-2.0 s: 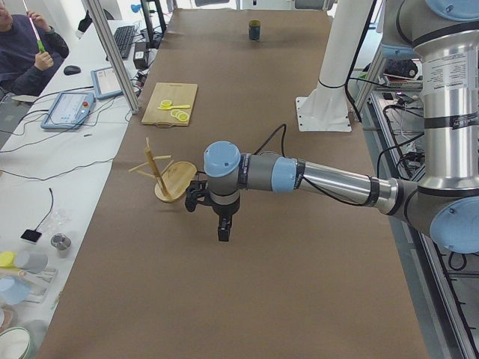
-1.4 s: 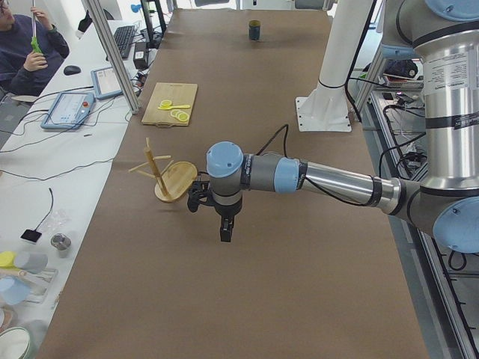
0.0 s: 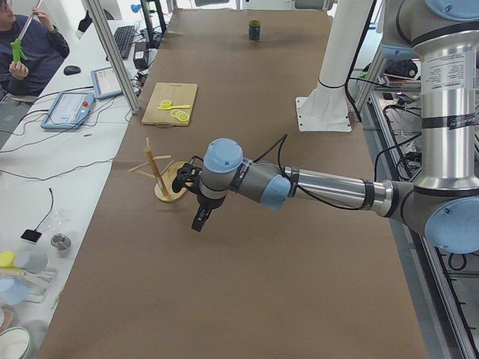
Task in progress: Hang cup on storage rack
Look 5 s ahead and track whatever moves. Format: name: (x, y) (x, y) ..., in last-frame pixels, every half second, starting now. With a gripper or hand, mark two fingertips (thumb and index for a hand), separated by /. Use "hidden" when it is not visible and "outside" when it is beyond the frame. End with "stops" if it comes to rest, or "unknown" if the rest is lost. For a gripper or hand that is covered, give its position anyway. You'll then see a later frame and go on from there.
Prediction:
dark blue cup with yellow inside: (254, 30) (254, 30) (254, 30) (254, 30) (254, 30) (250, 29) (246, 28) (237, 27) (226, 32) (225, 53) (224, 74)
green-handled reacher tool: (26, 28) (26, 26) (26, 22) (26, 19) (26, 16) (24, 19) (21, 23) (19, 31) (17, 40) stops
hand on the left: (13, 62)/(20, 62) (11, 63)/(21, 63) (12, 63)/(21, 63) (13, 64)/(21, 63) (14, 64)/(22, 63) (18, 59)/(26, 57) (22, 53)/(31, 52) (23, 48)/(31, 46) (20, 45)/(28, 40) (18, 44)/(25, 39) (17, 44)/(22, 37)
hand on the right: (37, 14)/(33, 9) (36, 15)/(32, 10) (36, 15)/(32, 9) (36, 14)/(32, 9) (36, 14)/(32, 9) (36, 17)/(31, 13) (35, 21)/(30, 16) (35, 26)/(29, 22) (33, 32)/(28, 29) stops
robot's right gripper: (247, 3)/outside (248, 5)/outside (249, 14)/(247, 7) (253, 22)/(250, 15) (253, 27)/(251, 21) (252, 26)/(252, 25) (249, 25)/(249, 24) (237, 23)/(237, 22) (225, 24)/(225, 23) (218, 45)/(218, 44) (224, 67)/(224, 67)

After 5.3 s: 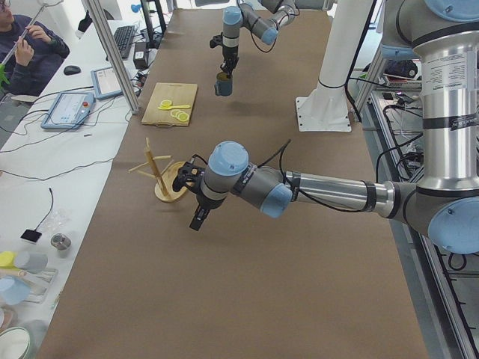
dark blue cup with yellow inside: (224, 85) (229, 96) (233, 104) stops
green-handled reacher tool: (20, 40) (23, 38) (26, 35) (28, 33) (30, 30) (32, 28) (32, 29) (32, 31) (32, 33) stops
hand on the left: (16, 43)/(21, 37) (20, 45)/(27, 40) (22, 44)/(29, 39) (17, 38)/(20, 30) (12, 32)/(11, 21) (9, 27)/(4, 13) (11, 27)/(6, 15) (20, 36)/(22, 36) (25, 43)/(32, 49) (22, 48)/(29, 47) (21, 48)/(29, 45)
hand on the right: (31, 32)/(26, 28) (34, 27)/(28, 22) (35, 22)/(30, 17) (36, 19)/(31, 15) stops
robot's left gripper: (195, 225)/(207, 202) (197, 227)/(209, 204) (197, 228)/(209, 205) (198, 229)/(209, 205) (197, 225)/(210, 202) (197, 199)/(212, 178) (206, 171)/(223, 153) (211, 151)/(226, 136) (221, 134)/(234, 122) (221, 131)/(233, 121) (221, 126)/(233, 117)
robot's right gripper: (228, 78)/(229, 78) (235, 94)/(235, 94) (238, 99)/(239, 98) (233, 100)/(239, 95) (224, 89)/(233, 82) (220, 66)/(227, 58) (223, 42)/(227, 34) (231, 20)/(232, 12) (241, 8)/(240, 1) (248, 4)/outside (248, 3)/outside

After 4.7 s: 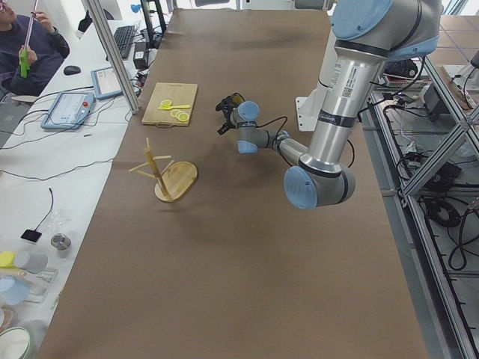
dark blue cup with yellow inside: (234, 107) (234, 107) (234, 107) (234, 107) (234, 107) (234, 107) (234, 107) (234, 107) (232, 105) (225, 97) (215, 90)
green-handled reacher tool: (29, 34) (28, 32) (27, 29) (26, 26) (24, 24) (22, 22) (20, 21) (19, 22) (18, 25) (16, 31) (15, 34)
hand on the left: (21, 49)/(28, 46) (21, 48)/(29, 45) (21, 46)/(29, 43) (21, 45)/(29, 42) (22, 45)/(29, 42) (22, 44)/(29, 41) (22, 44)/(28, 41) (21, 43)/(27, 40) (20, 41)/(26, 37) (18, 37)/(26, 33) (16, 36)/(24, 32)
hand on the right: (36, 16)/(31, 12) (36, 17)/(31, 12) (36, 18)/(31, 12) (36, 18)/(31, 13) (36, 19)/(31, 14) (36, 19)/(31, 14) (36, 20)/(31, 15) (36, 21)/(31, 17) (36, 23)/(31, 19) (35, 27)/(29, 23) (34, 29)/(28, 25)
robot's left gripper: (221, 130)/(232, 121) (221, 124)/(232, 115) (220, 121)/(231, 113) (220, 121)/(230, 113) (223, 119)/(233, 112) (228, 117)/(234, 113) (229, 115)/(234, 112) (231, 114)/(233, 112) (230, 111)/(231, 110) (220, 107)/(221, 107) (210, 105)/(210, 105)

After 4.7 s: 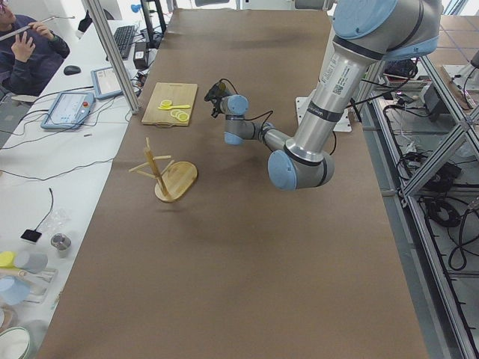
dark blue cup with yellow inside: (223, 94) (209, 88) (195, 85) (176, 88) (159, 91) (154, 103) (149, 115) (146, 125) (149, 133) (152, 141) (153, 143)
green-handled reacher tool: (16, 33) (15, 34) (14, 35) (15, 34) (16, 34) (19, 31) (23, 28) (25, 25) stops
hand on the right: (34, 28)/(28, 25) (34, 29)/(28, 26) (34, 30)/(29, 26) (34, 29)/(29, 25) (34, 28)/(29, 24) (37, 24)/(32, 20) (39, 20)/(34, 16) (40, 17)/(36, 13) stops
robot's left gripper: (215, 107)/(216, 106) (208, 103)/(209, 102) (201, 96)/(201, 95) (187, 92)/(186, 91) (171, 97)/(171, 97) (163, 107)/(163, 106) (160, 120)/(159, 119) (159, 127)/(158, 127) (160, 135)/(159, 135) (164, 141)/(164, 141) (166, 143)/(165, 143)

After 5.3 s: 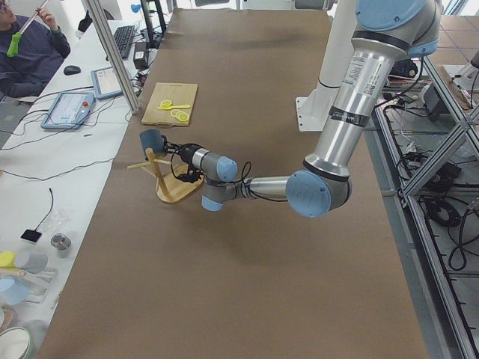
robot's left gripper: (166, 143)/(165, 143) (171, 143)/(161, 143) (177, 143)/(161, 140) (180, 141)/(164, 137) (183, 140)/(167, 136) (187, 132)/(172, 128) (196, 121)/(181, 115) (211, 119)/(201, 104) (218, 131)/(219, 111) (217, 148)/(227, 128) (211, 163)/(226, 147)

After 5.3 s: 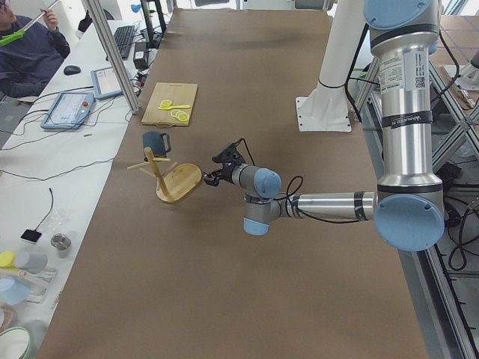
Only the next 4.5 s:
green-handled reacher tool: (30, 25) (33, 24) (35, 22) (35, 20) (33, 18) (32, 17) (35, 15) (42, 12) (49, 9) (53, 12)
robot's left gripper: (205, 172)/(222, 157) (190, 189)/(209, 180) (174, 212)/(195, 207) (178, 247)/(198, 239) (182, 274)/(201, 259) (186, 277)/(202, 257) (199, 254)/(207, 229) (216, 259)/(219, 232) (207, 271)/(212, 244) (203, 275)/(210, 249)

